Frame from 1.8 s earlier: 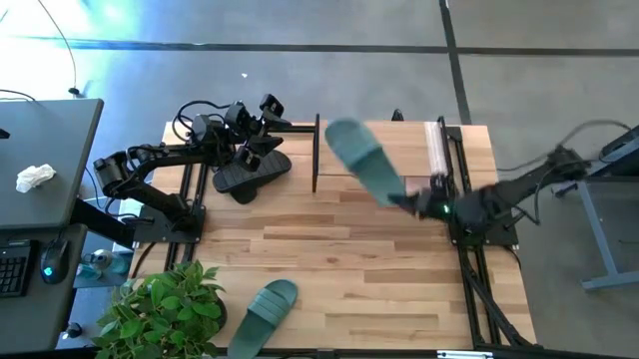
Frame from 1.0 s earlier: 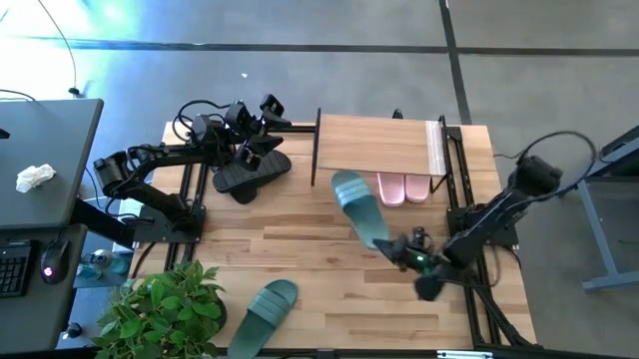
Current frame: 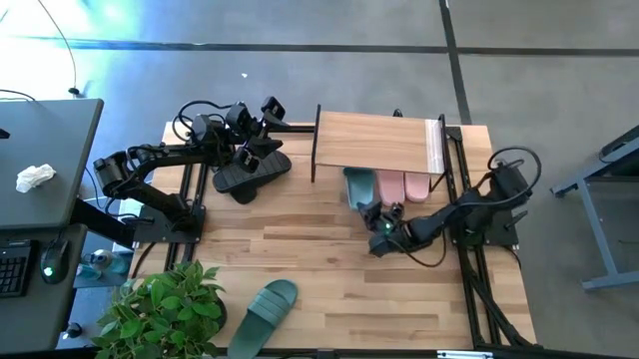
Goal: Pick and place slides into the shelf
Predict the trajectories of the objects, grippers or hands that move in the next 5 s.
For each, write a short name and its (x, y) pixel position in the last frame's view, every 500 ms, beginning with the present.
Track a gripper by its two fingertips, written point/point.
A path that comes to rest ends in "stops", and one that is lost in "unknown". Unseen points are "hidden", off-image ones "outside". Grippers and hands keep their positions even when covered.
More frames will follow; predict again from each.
robot's left gripper: (291, 128)/(284, 142) (291, 131)/(284, 144) (291, 135)/(283, 148) (293, 142)/(285, 155) (296, 145)/(288, 157) (297, 146)/(288, 158) (297, 146)/(288, 158) (296, 146)/(288, 159) (295, 158)/(286, 171) (301, 205)/(294, 211) (319, 223)/(318, 224)
robot's right gripper: (358, 205)/(358, 207) (357, 195)/(357, 197) (353, 197)/(354, 201) (356, 193)/(357, 197) (357, 193)/(359, 201) (355, 199)/(359, 208) (355, 207)/(359, 215) (347, 224)/(352, 231) (334, 222)/(338, 221) (357, 201)/(357, 201) (396, 227)/(396, 227)

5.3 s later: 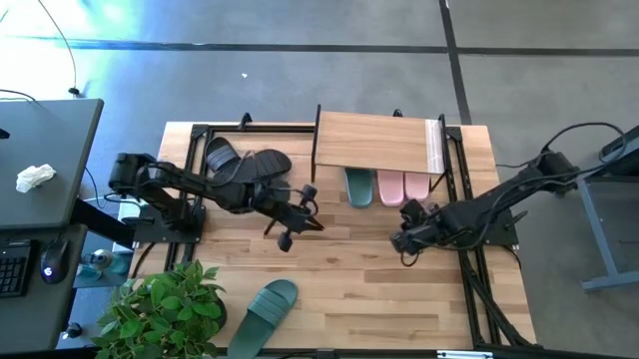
robot's left gripper: (325, 229)/(324, 230) (341, 230)/(341, 231) (343, 220)/(343, 220) (350, 217)/(350, 217) (351, 204)/(351, 205) (338, 204)/(338, 204) (323, 203)/(322, 203) (314, 232)/(314, 232) (316, 231)/(316, 231) (309, 234)/(309, 234) (285, 256)/(285, 256)
robot's right gripper: (401, 226)/(401, 226) (394, 217)/(394, 217) (388, 207)/(388, 207) (384, 204)/(384, 204) (370, 206)/(370, 206) (361, 203)/(361, 203) (363, 203)/(363, 203) (363, 204)/(363, 204) (365, 199)/(365, 199) (365, 197)/(365, 197) (361, 208)/(361, 208)

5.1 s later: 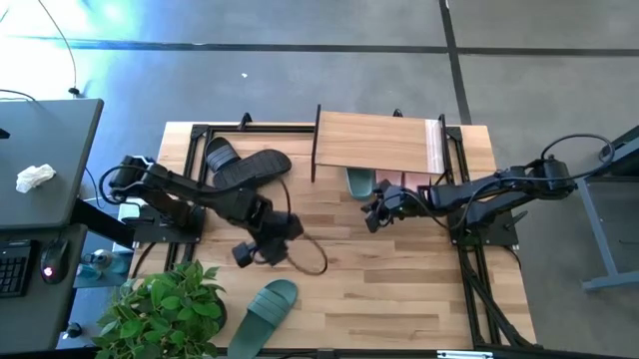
teal slide sandal: (263, 320) (263, 320) (263, 320) (263, 320) (263, 320) (263, 320) (276, 319) (315, 271) (333, 227) (341, 215) (347, 211)
robot's left gripper: (278, 256)/(278, 256) (272, 283)/(272, 283) (273, 293)/(266, 297) (277, 295)/(264, 301) (275, 297)/(263, 303) (270, 301)/(267, 302) (278, 299)/(278, 299) (312, 256)/(312, 256) (326, 210)/(326, 210) (328, 211)/(328, 211) (337, 205)/(337, 205)
robot's right gripper: (361, 209)/(361, 209) (360, 220)/(360, 220) (360, 232)/(360, 232) (359, 232)/(359, 232) (359, 232)/(359, 232) (360, 231)/(360, 231) (359, 225)/(359, 225) (371, 217)/(371, 217) (384, 239)/(384, 239) (383, 254)/(383, 254) (372, 259)/(374, 259)

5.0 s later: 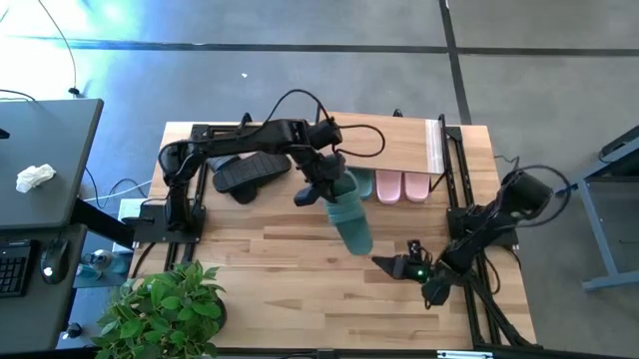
teal slide sandal: (347, 211) (345, 214) (343, 216) (343, 216) (343, 216) (344, 221) (346, 230) (345, 233) (337, 209) (334, 189) (334, 180)
robot's left gripper: (337, 205)/(337, 205) (335, 207)/(335, 207) (333, 208)/(333, 208) (333, 208)/(333, 208) (333, 208)/(333, 208) (336, 206)/(331, 210) (325, 197)/(315, 207) (313, 222)/(303, 229) (310, 229)/(300, 235) stops
robot's right gripper: (372, 259)/(374, 259) (368, 256)/(371, 254) (365, 258)/(368, 255) (359, 254)/(362, 251) (353, 249)/(357, 247) (355, 251)/(356, 250) (369, 279)/(369, 280) (353, 263)/(353, 264) (341, 235)/(341, 237) (337, 217)/(338, 218) (336, 207)/(337, 209)

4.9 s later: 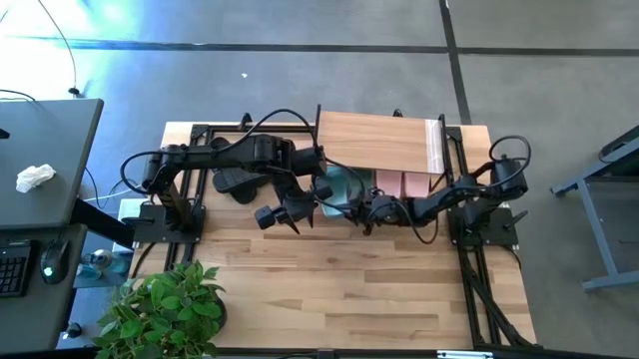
robot's right gripper: (336, 208)/(337, 210) (337, 203)/(338, 205) (335, 202)/(336, 203) (328, 202)/(329, 203) (336, 200)/(336, 201) (335, 194)/(335, 196) (337, 191)/(338, 194) (339, 188)/(340, 195) (339, 190)/(341, 197) (342, 197)/(344, 204) (346, 201)/(349, 207)

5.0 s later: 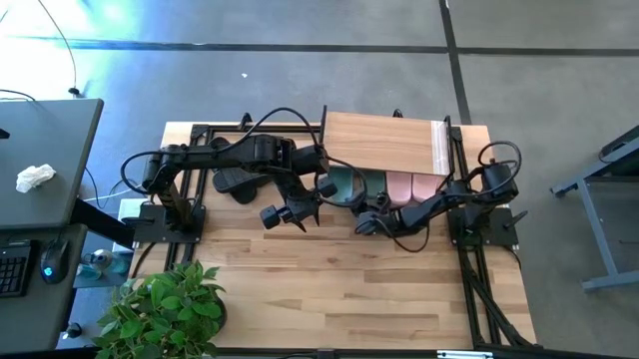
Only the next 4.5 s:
robot's right gripper: (346, 201)/(349, 207) (346, 215)/(352, 220) (352, 239)/(359, 238) (364, 253)/(364, 253) (359, 245)/(359, 245) (343, 218)/(343, 218) (334, 211)/(334, 211) (335, 201)/(335, 201) (332, 209)/(332, 209) (356, 222)/(356, 222)

